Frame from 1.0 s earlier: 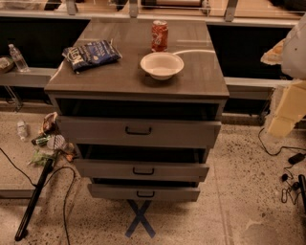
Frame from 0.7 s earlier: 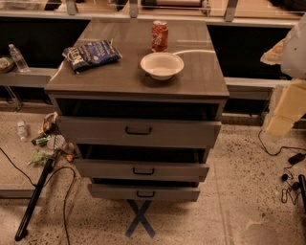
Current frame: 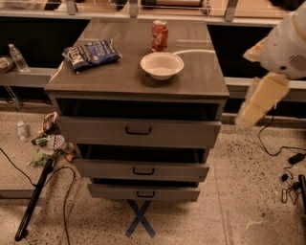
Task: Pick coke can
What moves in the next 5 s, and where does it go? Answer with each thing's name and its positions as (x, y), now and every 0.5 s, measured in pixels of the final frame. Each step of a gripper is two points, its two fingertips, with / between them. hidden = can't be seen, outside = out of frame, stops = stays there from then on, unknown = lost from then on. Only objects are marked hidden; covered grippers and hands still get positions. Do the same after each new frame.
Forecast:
robot gripper with yellow fingers: (240, 125)/(244, 56) (190, 105)/(206, 56) (171, 95)/(193, 54) (170, 89)/(193, 51) (168, 76)/(194, 44) (166, 63)/(195, 39) (160, 55)/(190, 36) (153, 49)/(181, 34) (150, 44)/(175, 32) (147, 39)/(168, 28) (145, 38)/(159, 29)

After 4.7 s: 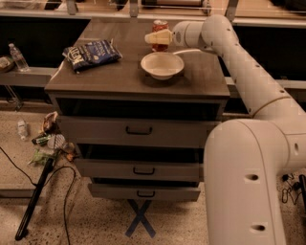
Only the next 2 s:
red coke can: (160, 36) (159, 36) (156, 35) (151, 28) (145, 11)
robot gripper with yellow fingers: (146, 38)/(166, 28) (145, 38)/(156, 29) (143, 35)/(149, 29) (140, 27)/(143, 22) (133, 8)/(136, 3)

